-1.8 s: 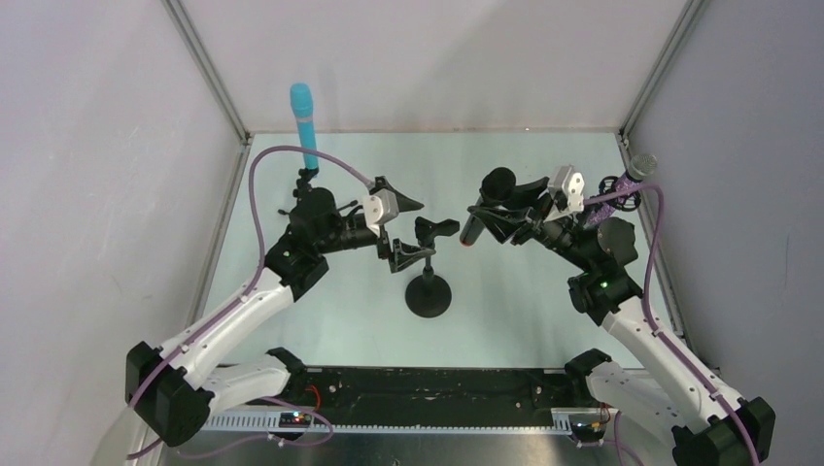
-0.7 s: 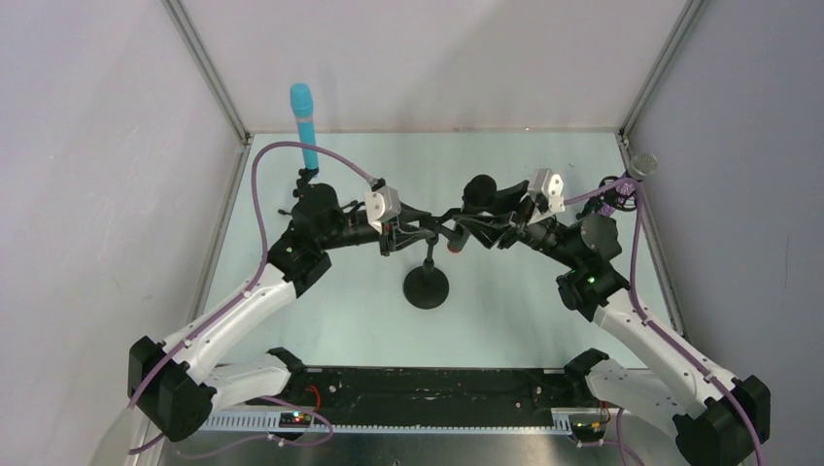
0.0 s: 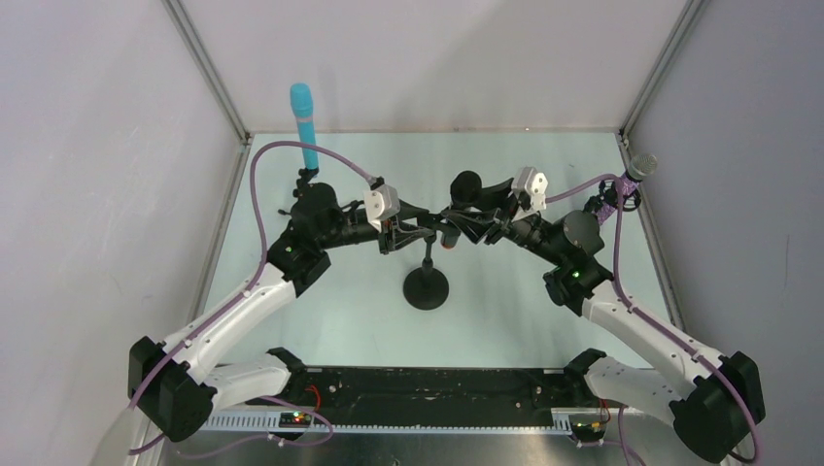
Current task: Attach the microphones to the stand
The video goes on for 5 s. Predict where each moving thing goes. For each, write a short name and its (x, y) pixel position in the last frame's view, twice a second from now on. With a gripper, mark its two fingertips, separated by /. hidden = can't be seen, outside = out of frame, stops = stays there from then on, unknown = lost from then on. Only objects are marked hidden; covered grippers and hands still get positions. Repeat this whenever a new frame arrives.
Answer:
robot's left gripper: (431, 218)/(434, 230) (431, 217)/(434, 230) (430, 217)/(434, 230) (426, 204)/(438, 245) (421, 199)/(435, 240) (419, 197)/(433, 239) (417, 191)/(432, 232) (414, 181)/(426, 209) (422, 195)/(427, 207) (433, 206)/(433, 206) (436, 214)/(436, 214)
robot's right gripper: (443, 208)/(451, 192) (439, 208)/(447, 192) (437, 207)/(445, 192) (434, 209)/(443, 193) (434, 209)/(443, 193) (431, 216)/(446, 187) (431, 224)/(452, 185) (444, 235)/(465, 197) (452, 247)/(473, 212) stops

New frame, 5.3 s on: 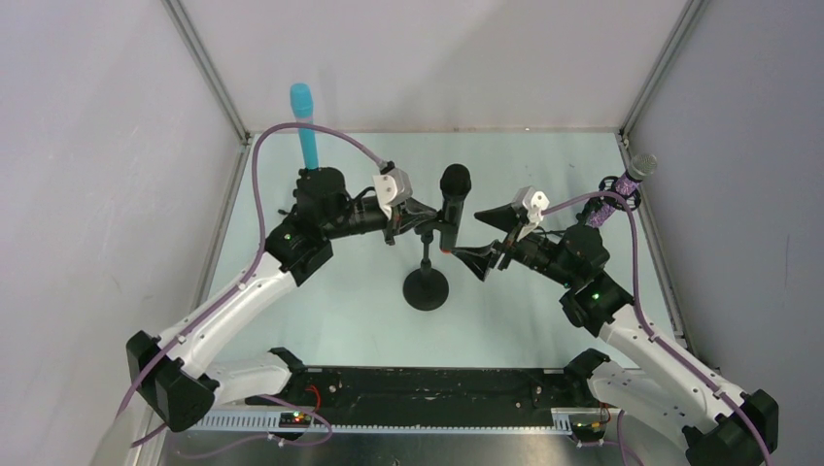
black microphone with orange end: (453, 203) (451, 205) (450, 215) (449, 233) stops
robot's left gripper: (437, 213)/(437, 213) (435, 215)/(435, 215) (433, 228)/(433, 228) (438, 239)/(438, 239) (438, 239)/(438, 239) (436, 224)/(439, 230) (406, 185)/(432, 214) (382, 170)/(412, 191) (355, 197)/(385, 210) (328, 222)/(362, 230) (294, 240)/(332, 241)
robot's right gripper: (452, 247)/(474, 214) (451, 247)/(473, 215) (450, 247)/(472, 215) (449, 247)/(471, 216) (449, 247)/(472, 216) (450, 246)/(472, 215) (451, 246)/(473, 215) (452, 244)/(475, 213) (466, 245)/(491, 220) (494, 240)/(525, 229) (525, 245)/(562, 244)

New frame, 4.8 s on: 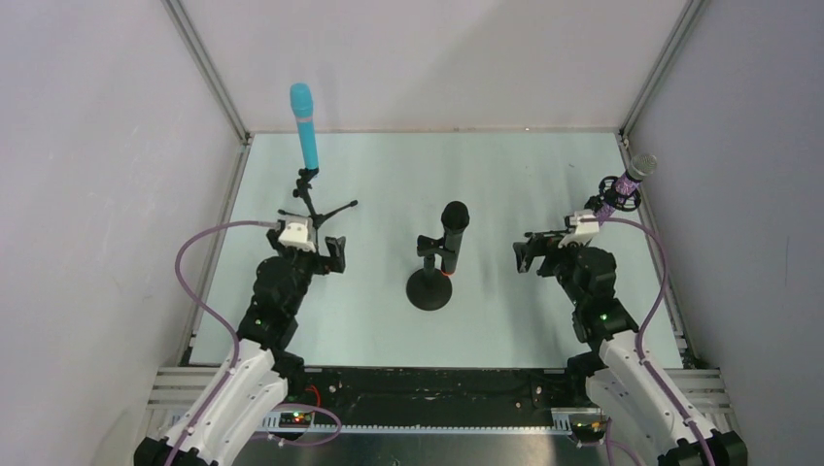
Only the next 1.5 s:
robot's left gripper: (305, 232)/(342, 236) (288, 250)/(326, 250) (273, 240)/(311, 236) (267, 230)/(303, 222)
robot's right gripper: (516, 243)/(551, 240) (532, 256)/(569, 254) (546, 225)/(582, 228) (549, 227)/(584, 231)

